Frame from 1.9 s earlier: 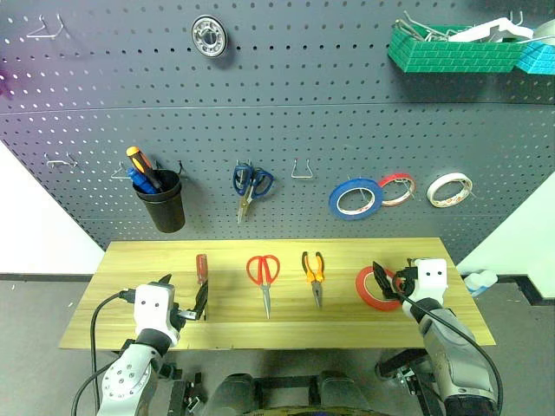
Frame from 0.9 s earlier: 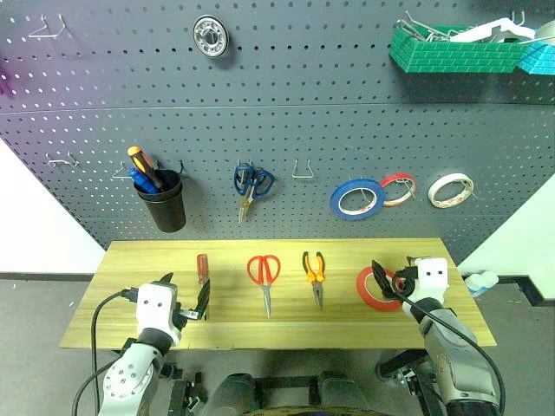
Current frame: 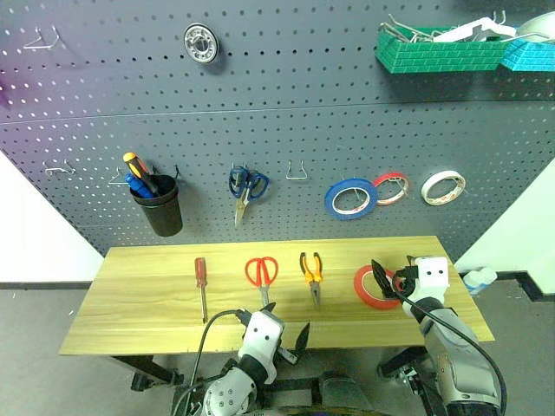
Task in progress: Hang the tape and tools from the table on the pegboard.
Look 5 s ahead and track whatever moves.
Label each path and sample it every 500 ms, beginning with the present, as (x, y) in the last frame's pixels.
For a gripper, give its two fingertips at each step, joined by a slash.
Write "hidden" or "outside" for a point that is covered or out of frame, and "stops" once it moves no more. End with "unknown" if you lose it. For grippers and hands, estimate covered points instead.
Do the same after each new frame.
left gripper: (275, 302)/(310, 322) (275, 302)/(308, 322) (273, 302)/(307, 322) (272, 302)/(307, 322) (272, 303)/(307, 323) (271, 303)/(306, 323) (269, 303)/(304, 322) (264, 289)/(302, 307) (264, 281)/(303, 299) (268, 289)/(305, 306) (215, 285)/(258, 295)

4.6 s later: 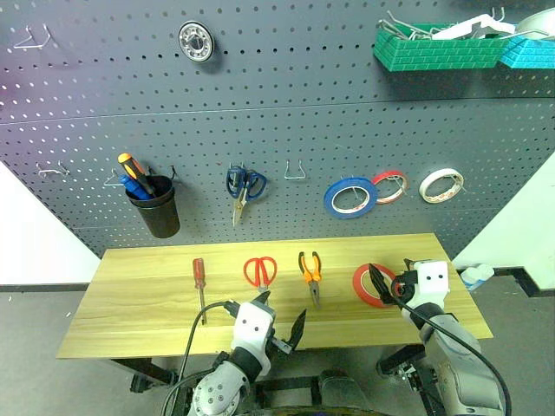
left gripper: (270, 291)/(306, 309) (202, 283)/(245, 292) (129, 239)/(168, 247) (247, 283)/(277, 304) (290, 325)/(319, 354) (264, 302)/(295, 326) (273, 302)/(304, 328) (277, 305)/(307, 331) stops
right gripper: (369, 263)/(405, 259) (367, 261)/(402, 256) (368, 260)/(403, 256) (363, 258)/(399, 254) (363, 258)/(399, 254) (363, 258)/(399, 254) (362, 259)/(396, 254) (299, 284)/(330, 272) (335, 269)/(365, 258) (347, 283)/(375, 270) (350, 283)/(375, 268)

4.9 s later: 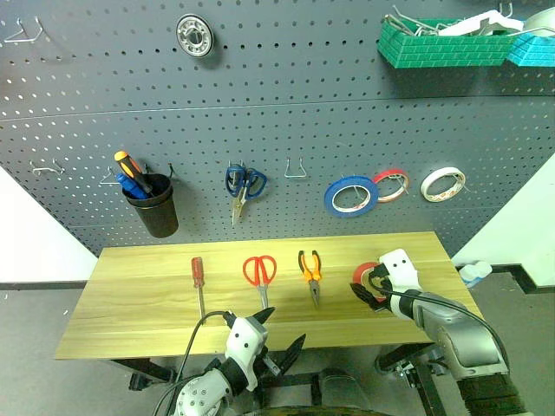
wide red tape roll: (377, 284) (377, 284) (377, 277) (375, 272) (378, 267) (379, 263) (379, 261) (378, 262) (378, 258) (395, 242) (404, 202)
orange and black pliers: (311, 276) (312, 276) (311, 269) (309, 264) (311, 258) (312, 254) (312, 251) (312, 250) (311, 255) (305, 265) (296, 267)
blue tape roll: (351, 197) (351, 197) (354, 188) (355, 182) (361, 175) (364, 169) (367, 165) (368, 165) (363, 170) (349, 183) (330, 185)
left gripper: (275, 308)/(305, 334) (276, 306)/(307, 333) (207, 286)/(231, 310) (182, 277)/(205, 300) (192, 285)/(215, 315) (197, 287)/(220, 322) (201, 285)/(223, 322) (207, 274)/(230, 310) (213, 263)/(235, 296) (224, 240)/(245, 271) (235, 222)/(256, 252)
right gripper: (350, 283)/(376, 269) (351, 283)/(371, 264) (351, 293)/(370, 274) (351, 287)/(369, 269) (348, 280)/(367, 262) (351, 277)/(367, 260) (359, 274)/(367, 263) (359, 273)/(365, 265) (358, 267)/(366, 262) (371, 244)/(381, 244) (378, 207)/(390, 207)

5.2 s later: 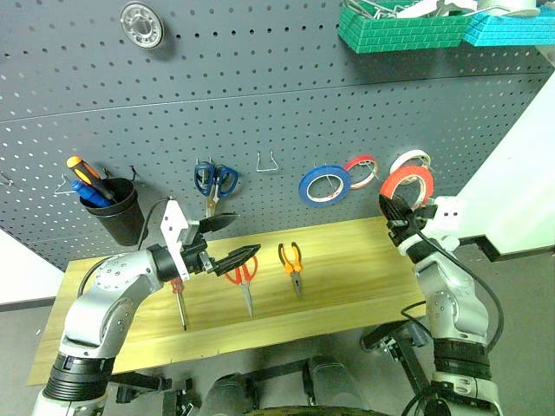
wide red tape roll: (407, 189) (393, 182) (384, 184) (380, 186) (376, 184) (385, 181) (403, 176) (410, 173) (413, 171) stops
orange and black pliers: (292, 268) (295, 268) (299, 268) (300, 269) (300, 268) (303, 265) (309, 259) (310, 257) (309, 255) (309, 253) (308, 251)
blue tape roll: (324, 186) (328, 186) (332, 186) (334, 187) (333, 187) (341, 183) (354, 176) (357, 173) (358, 171) stops
left gripper: (239, 216)/(260, 246) (239, 222)/(261, 253) (230, 236)/(253, 265) (222, 246)/(243, 275) (207, 255)/(228, 283) (195, 266)/(217, 294) (192, 275)/(216, 306) (194, 274)/(219, 304) stops
right gripper: (380, 195)/(393, 195) (366, 190)/(382, 190) (355, 192)/(379, 191) (351, 199)/(383, 197) (343, 222)/(373, 219) (321, 242)/(346, 234) (303, 251)/(324, 240) (300, 251)/(320, 243) (297, 252)/(317, 246) (302, 252)/(314, 248) (300, 251)/(311, 248)

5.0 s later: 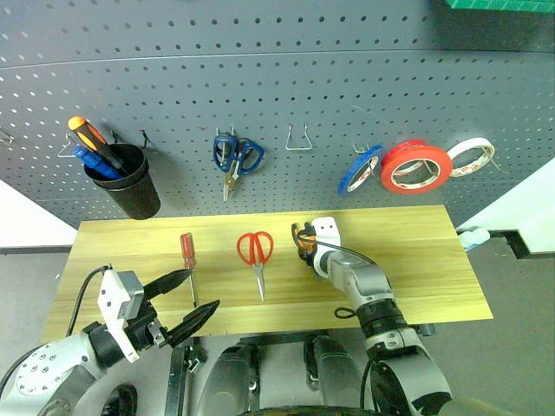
wide red tape roll: (416, 170) (412, 173) (403, 179) (398, 185) (394, 185) (394, 186) (392, 186) (391, 186) (393, 185) (396, 182) (398, 178)
orange and black pliers: (308, 250) (310, 245) (311, 229) (304, 181) (300, 137) (301, 107) (290, 107) (295, 108) (294, 117) (294, 128) (294, 145)
blue tape roll: (361, 170) (360, 173) (353, 179) (350, 186) (348, 186) (347, 187) (346, 188) (345, 188) (346, 186) (348, 183) (350, 178)
left gripper: (193, 270)/(220, 301) (191, 258)/(215, 286) (190, 250)/(214, 279) (192, 238)/(216, 265) (192, 227)/(217, 254) (191, 229)/(216, 255) (191, 237)/(215, 263) (191, 246)/(216, 273) (190, 254)/(215, 283) (189, 260)/(215, 290) (189, 261)/(215, 290)
right gripper: (300, 251)/(310, 248) (301, 244)/(315, 241) (302, 229)/(319, 223) (293, 184)/(313, 176) (289, 139)/(310, 135) (288, 108)/(313, 107) (277, 107)/(301, 105) (280, 107)/(307, 103) (280, 116)/(306, 112) (280, 128)/(307, 123) (278, 145)/(307, 137)

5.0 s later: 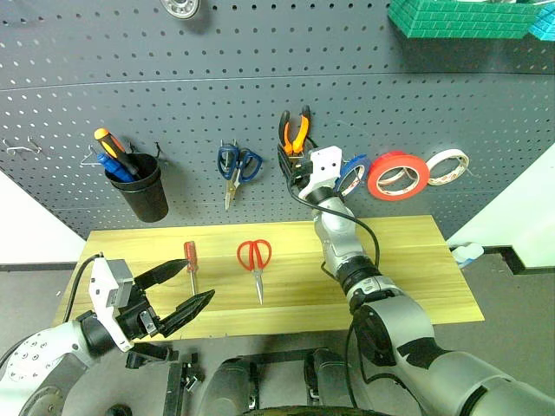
wide red tape roll: (398, 178) (395, 175) (398, 173) (407, 170) (407, 170) (403, 173) (392, 180) (386, 185) (380, 184) (376, 179) (380, 174)
orange and black pliers: (294, 145) (293, 146) (294, 143) (298, 139) (298, 139) (297, 141) (293, 148) (289, 153) (281, 155) (277, 151) (278, 146)
blue tape roll: (350, 178) (349, 176) (351, 172) (358, 169) (359, 170) (356, 173) (348, 182) (342, 186) (335, 186) (331, 182) (334, 177)
left gripper: (189, 261)/(215, 290) (159, 230)/(196, 262) (152, 226)/(189, 257) (154, 227)/(190, 258) (160, 214)/(195, 245) (170, 201)/(204, 230) (174, 209)/(206, 233) (191, 236)/(221, 249) (209, 259)/(241, 266) (221, 272)/(251, 279) (232, 274)/(262, 277)
right gripper: (278, 145)/(307, 137) (274, 145)/(311, 133) (276, 145)/(313, 131) (279, 141)/(317, 125) (282, 129)/(324, 111) (293, 132)/(336, 113) (313, 188)/(346, 168) (347, 271)/(364, 244) (363, 295)/(374, 262) (366, 295)/(377, 262) (368, 309)/(377, 278)

